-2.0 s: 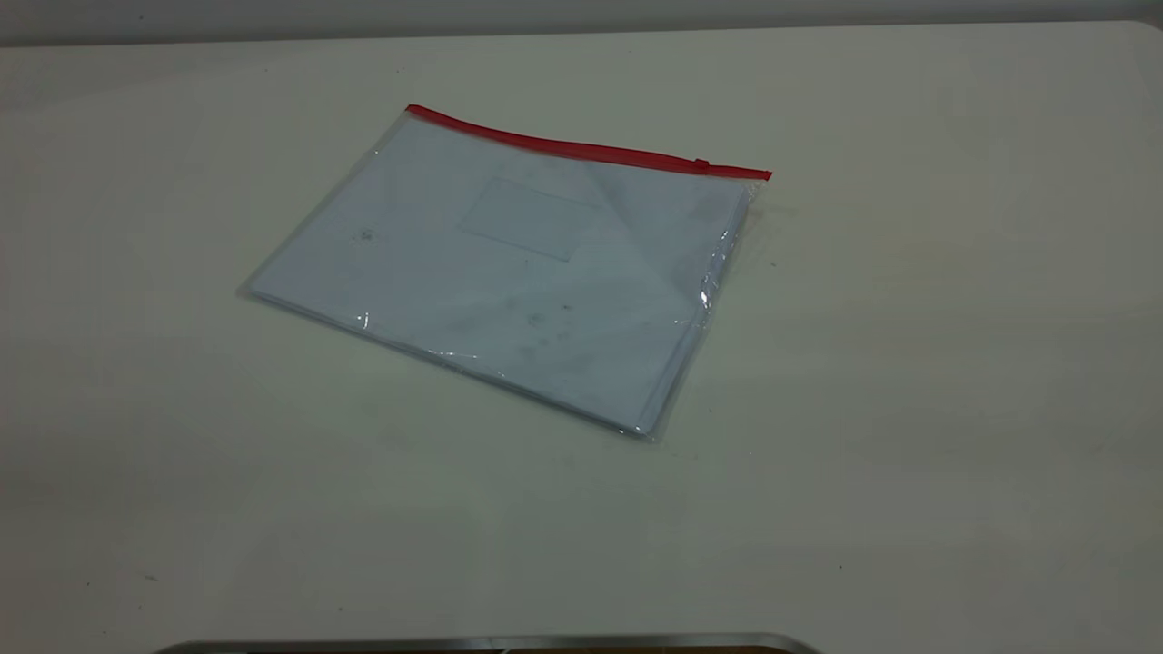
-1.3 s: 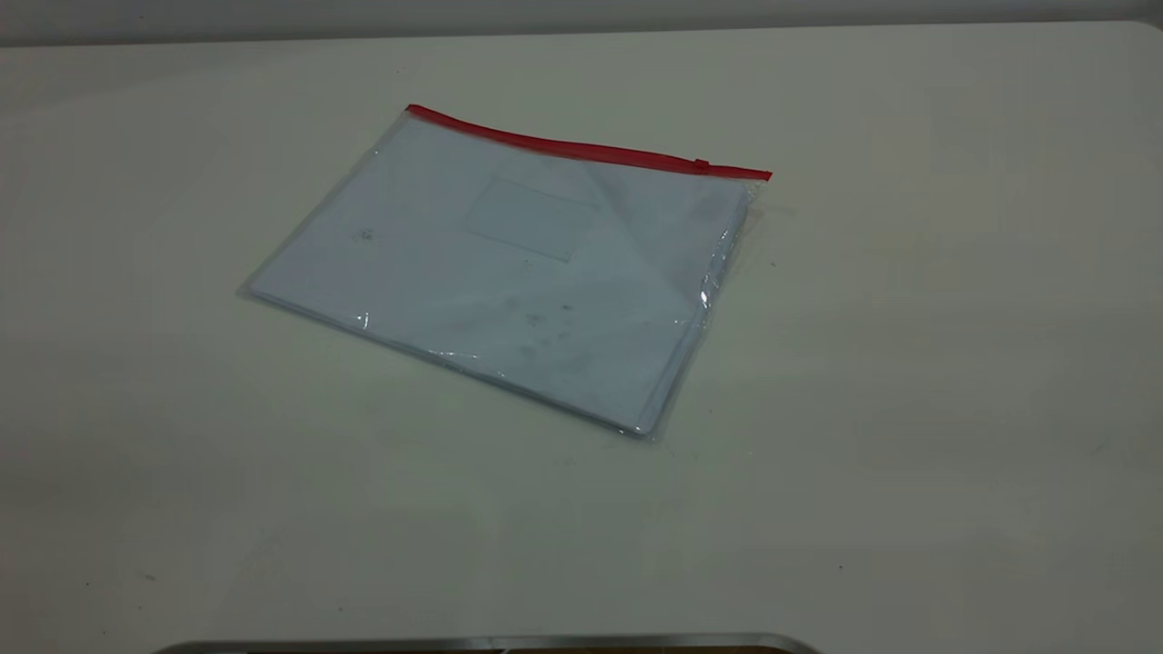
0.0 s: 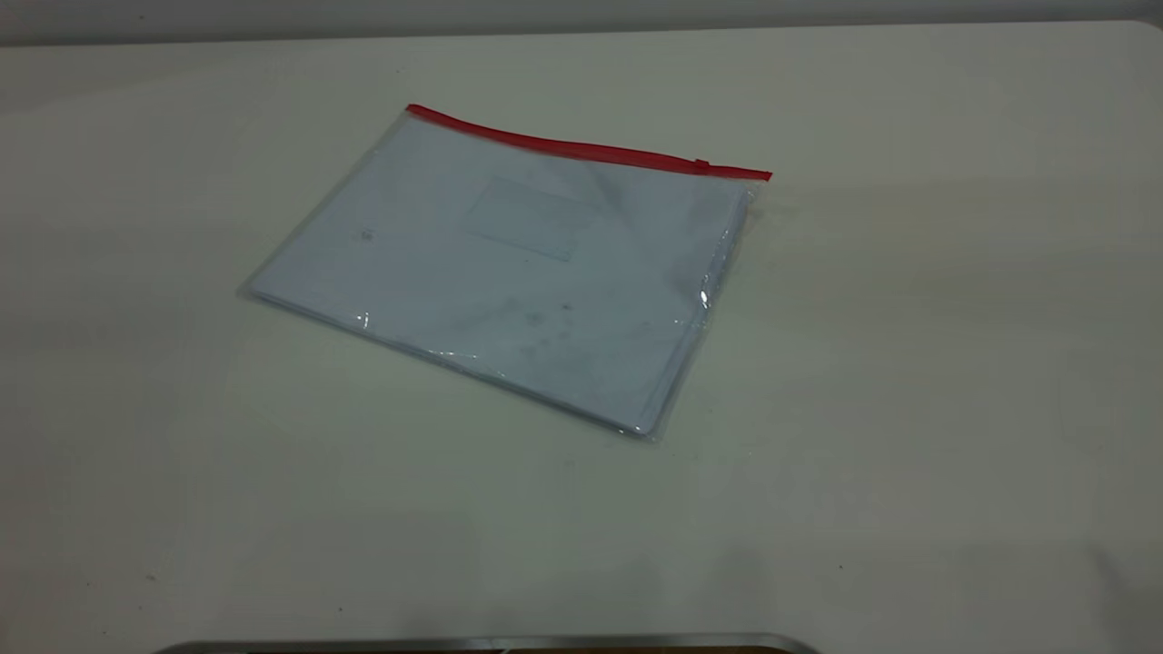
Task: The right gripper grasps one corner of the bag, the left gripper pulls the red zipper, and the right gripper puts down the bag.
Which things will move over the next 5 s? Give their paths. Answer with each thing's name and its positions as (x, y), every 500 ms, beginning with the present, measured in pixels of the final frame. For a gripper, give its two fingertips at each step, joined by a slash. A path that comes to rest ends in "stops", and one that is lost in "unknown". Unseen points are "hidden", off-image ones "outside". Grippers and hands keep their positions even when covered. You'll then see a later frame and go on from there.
clear document bag with red zipper: (520, 262) (520, 262) (520, 262) (520, 262) (528, 249) (555, 209) (578, 176) (556, 214) (535, 252) (514, 289) (514, 289)
robot's left gripper: outside outside outside outside outside outside outside outside (409, 52)/(468, 69) (598, 29)/(638, 43) (648, 77)/(686, 87)
robot's right gripper: outside (1096, 93)/outside (870, 105)/(920, 130) (805, 165)/(845, 187) (695, 186)/(736, 203) (704, 175)/(706, 177) (687, 77)/(689, 78) (705, 153)/(706, 153) (649, 116)/(651, 117) stops

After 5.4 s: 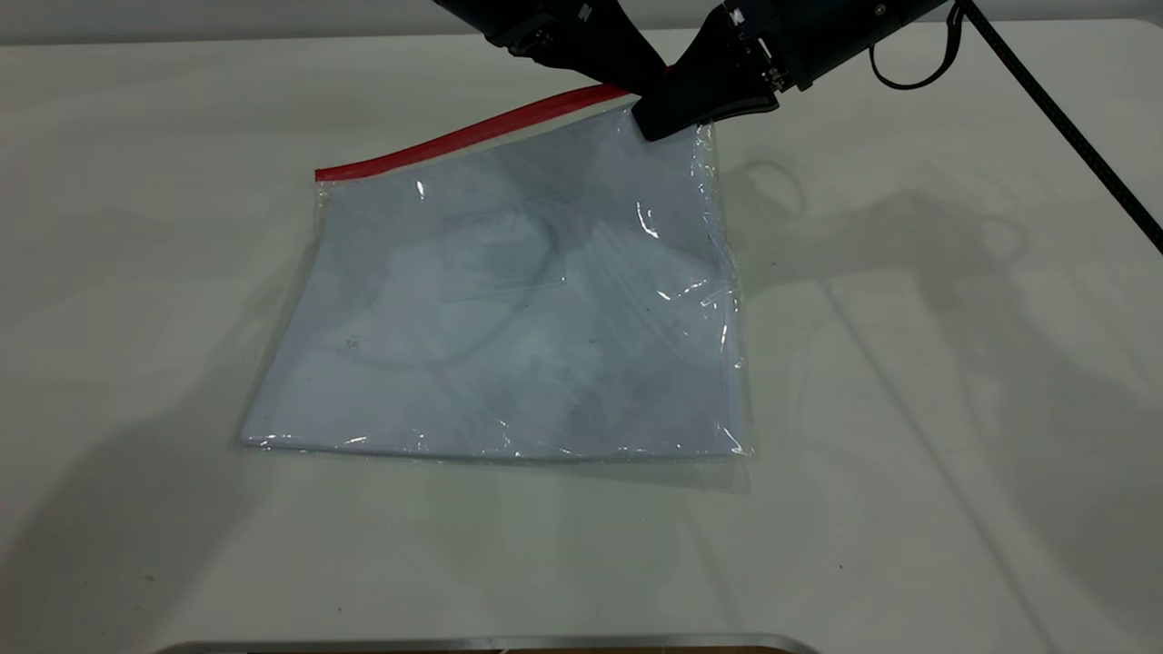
clear document bag with red zipper: (514, 289) (514, 289) (515, 289) (526, 284) (556, 260) (558, 253) (562, 251) (567, 249) (570, 249) (574, 253) (577, 255)
robot's left gripper: (654, 79)/(684, 88) (663, 83)/(678, 87) (665, 86)/(674, 88) (662, 83)/(670, 86) (611, 83)/(619, 87) (511, 102)/(518, 107) (406, 110)/(413, 115) (466, 92)/(475, 96) (503, 91)/(528, 105) (516, 125)/(538, 137) (522, 99)/(543, 111)
robot's right gripper: (652, 118)/(653, 118) (652, 117)/(653, 118) (652, 117)/(653, 118) (662, 113)/(663, 113) (704, 81)/(705, 82) stops

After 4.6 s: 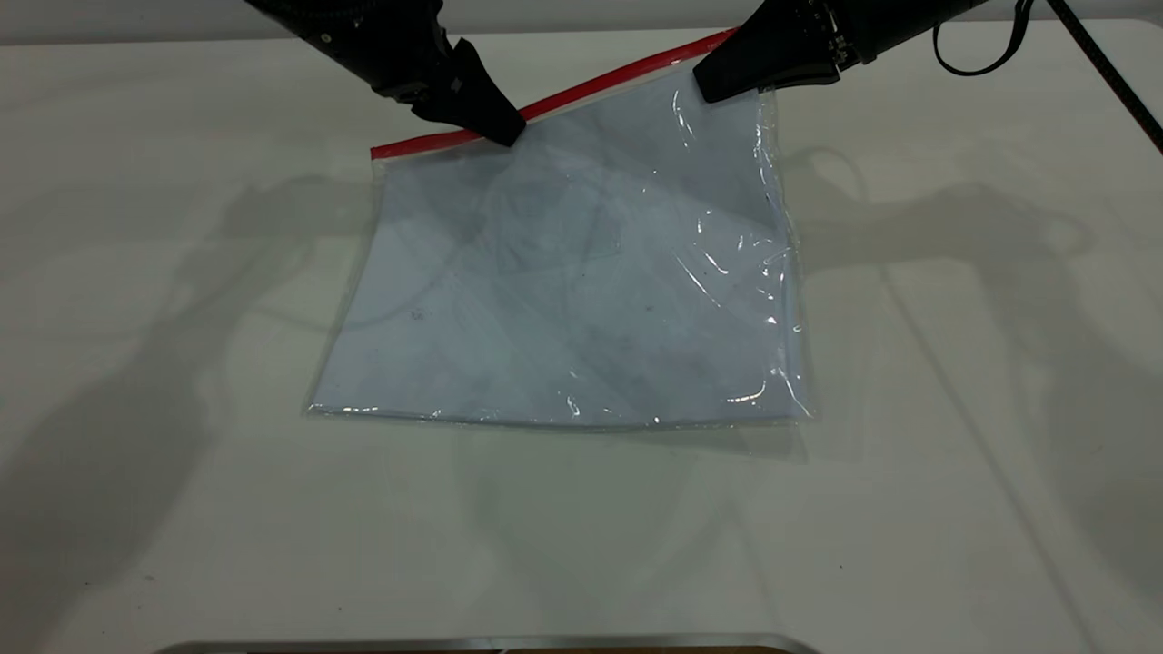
clear document bag with red zipper: (576, 254) (577, 256) (577, 255) (575, 253) (574, 249) (579, 247) (578, 245) (580, 268) (583, 292) stops
robot's left gripper: (517, 125)/(539, 137) (525, 119)/(546, 130) (529, 129)/(541, 135) (526, 131)/(531, 134) (491, 139)/(495, 142) (432, 158)/(436, 162) (368, 167)/(372, 171) (363, 52)/(382, 58) outside outside outside
robot's right gripper: (712, 79)/(714, 80) (712, 78)/(713, 79) (713, 81)/(714, 82) (713, 80)/(714, 82) (706, 67)/(707, 68) (702, 57)/(702, 58) (700, 54)/(702, 55) (721, 87)/(728, 88) (886, 128)/(929, 112) outside outside

